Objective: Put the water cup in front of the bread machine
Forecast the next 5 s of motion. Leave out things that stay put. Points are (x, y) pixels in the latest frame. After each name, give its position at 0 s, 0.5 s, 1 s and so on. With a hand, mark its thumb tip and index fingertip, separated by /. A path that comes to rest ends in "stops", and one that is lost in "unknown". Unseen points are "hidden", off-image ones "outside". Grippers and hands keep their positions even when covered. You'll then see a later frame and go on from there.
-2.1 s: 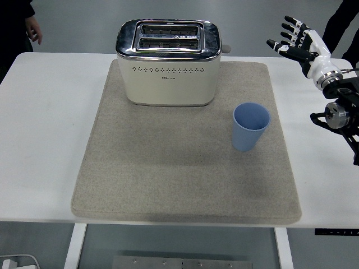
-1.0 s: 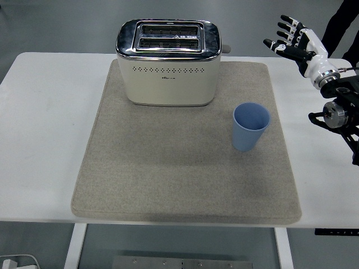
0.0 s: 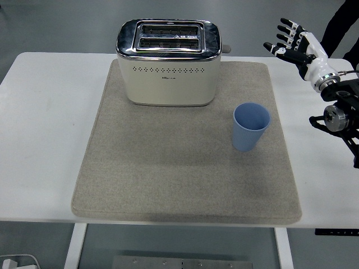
blue plastic cup: (250, 126) (250, 126) (250, 126) (250, 126) (250, 126) (250, 126) (249, 126) (246, 125) (237, 121) (208, 117) (183, 113)
black and white robot hand: (264, 44)/(281, 20) (297, 75)/(309, 45) (301, 121)/(306, 85) (280, 142)/(282, 106) (268, 142)/(270, 106) (256, 140)/(260, 104) (244, 141)/(249, 104) (236, 138)/(239, 102) (228, 136)/(232, 102) (199, 131)/(206, 98) (174, 126)/(182, 93)

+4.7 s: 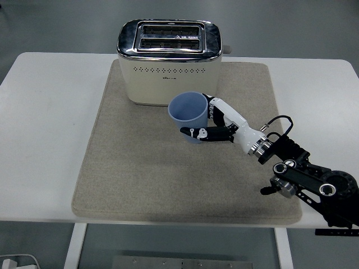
blue plastic cup: (190, 115) (179, 112) (171, 110) (168, 114) (166, 115) (174, 115) (191, 118) (194, 122) (188, 123) stops
black and white robot hand: (181, 130)/(188, 96) (169, 124)/(178, 92) (160, 120)/(168, 88) (158, 123)/(163, 86) (153, 122)/(157, 84) (165, 118)/(168, 81) (183, 113)/(185, 75) (182, 111)/(184, 73) (184, 101)/(186, 62) (208, 92)/(210, 54) (227, 86)/(231, 50)

